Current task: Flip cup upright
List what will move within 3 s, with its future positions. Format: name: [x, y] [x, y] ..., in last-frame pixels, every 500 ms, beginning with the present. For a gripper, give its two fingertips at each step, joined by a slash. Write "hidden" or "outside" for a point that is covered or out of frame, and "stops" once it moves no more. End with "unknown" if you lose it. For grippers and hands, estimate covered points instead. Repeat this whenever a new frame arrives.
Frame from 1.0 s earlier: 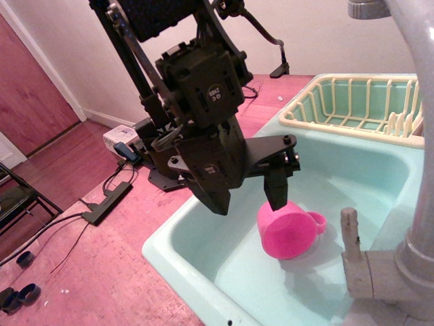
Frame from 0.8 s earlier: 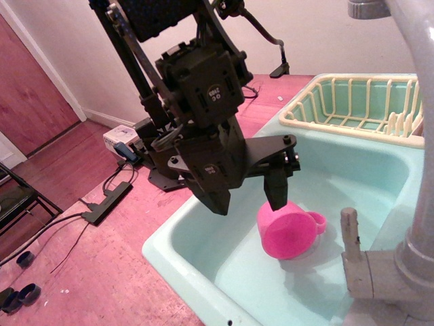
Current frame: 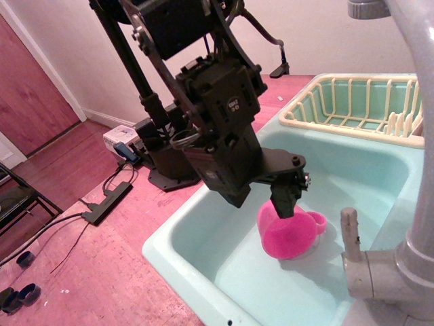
pink plastic cup: [289, 230] [289, 230] [289, 230] [292, 223] [296, 220] [301, 217] [288, 218]
black robot gripper: [239, 207]/[285, 217] [239, 212]/[284, 226] [239, 223]/[281, 241] [247, 230]/[273, 242] [257, 231]/[266, 234] [264, 246]/[278, 243] [245, 267]/[284, 255]

